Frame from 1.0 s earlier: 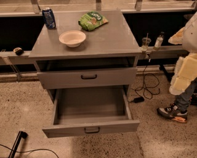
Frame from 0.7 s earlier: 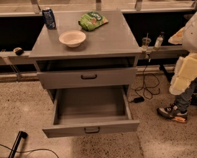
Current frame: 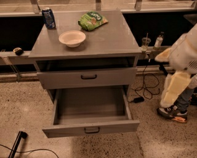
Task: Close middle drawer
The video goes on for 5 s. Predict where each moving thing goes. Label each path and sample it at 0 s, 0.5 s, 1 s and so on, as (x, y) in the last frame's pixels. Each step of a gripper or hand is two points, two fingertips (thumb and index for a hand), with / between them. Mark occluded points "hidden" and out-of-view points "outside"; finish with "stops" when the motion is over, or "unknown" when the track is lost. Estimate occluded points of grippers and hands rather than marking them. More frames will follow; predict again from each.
robot gripper: (155, 59)/(164, 106) (139, 86)/(153, 129) (135, 94)/(151, 136) (125, 93)/(138, 134) (114, 92)/(125, 131) (108, 94)/(117, 132) (110, 102)/(118, 139) (109, 120)/(112, 140) (107, 138)/(107, 141) (107, 139)/(107, 140) (106, 136)/(106, 137)
human hand: outside outside outside outside outside outside (187, 94)/(190, 98) (187, 97)/(190, 99) stops

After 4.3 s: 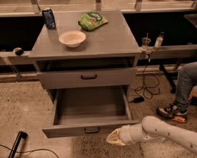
gray drawer with black handle: (91, 112) (91, 112) (91, 112) (91, 111) (91, 110) (91, 108) (91, 107) (90, 104) (90, 103) (90, 100) (90, 98)
robot gripper: (107, 140)/(107, 141) (106, 137)/(106, 138) (106, 134)/(106, 135) (105, 132)/(105, 133) (104, 130)/(104, 131) (104, 124)/(104, 126) (104, 122)/(104, 124) (101, 118)/(101, 120) (101, 115)/(101, 117) (101, 112)/(101, 113) (100, 109)/(100, 110)
human hand: (188, 98)/(190, 100) (188, 98)/(190, 100) (187, 97)/(190, 100) (186, 96)/(190, 99) stops

